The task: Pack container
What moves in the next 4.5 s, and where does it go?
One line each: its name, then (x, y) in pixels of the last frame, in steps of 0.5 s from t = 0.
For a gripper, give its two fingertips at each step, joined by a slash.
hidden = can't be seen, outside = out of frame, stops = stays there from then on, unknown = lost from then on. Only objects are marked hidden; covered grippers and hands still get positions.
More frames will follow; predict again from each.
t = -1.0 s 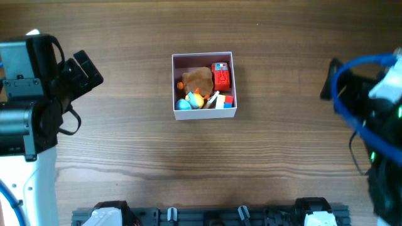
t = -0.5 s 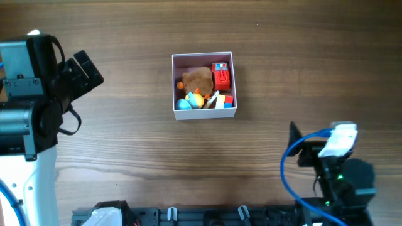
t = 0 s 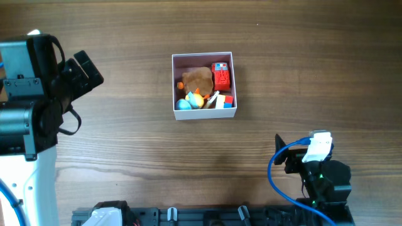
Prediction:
robot's left gripper: (49, 86)/(88, 65) (49, 86)/(88, 65) (49, 86)/(88, 65) (48, 85)/(87, 64) (64, 100)/(98, 83) (96, 135)/(122, 122) stops

